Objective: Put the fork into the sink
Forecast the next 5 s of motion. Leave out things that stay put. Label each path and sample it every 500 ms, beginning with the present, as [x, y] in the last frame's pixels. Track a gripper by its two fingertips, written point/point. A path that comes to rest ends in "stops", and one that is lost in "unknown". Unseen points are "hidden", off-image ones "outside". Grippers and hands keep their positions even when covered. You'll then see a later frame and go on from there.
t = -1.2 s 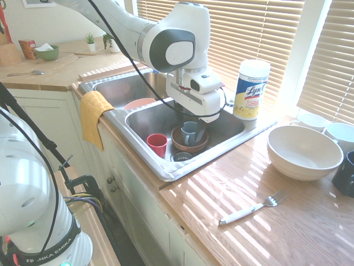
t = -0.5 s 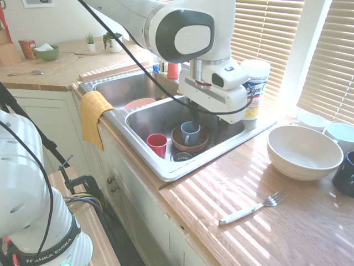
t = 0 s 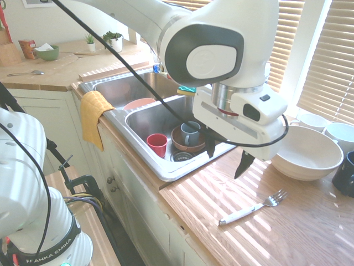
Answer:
white-handled fork: [254, 208] [254, 208] [254, 208] [254, 208] [254, 208] [253, 206] [254, 189] [236, 141] [209, 111] [203, 127] [197, 142]
gripper: [239, 178]/[214, 159] [257, 212]/[234, 188] [260, 221]/[238, 196] [263, 221]/[242, 196] [256, 215]/[244, 202] [250, 207]/[247, 203] [255, 204]/[254, 203] [239, 131]/[239, 130] [205, 104]/[204, 103] [195, 121]/[195, 121] [198, 143]/[197, 142]

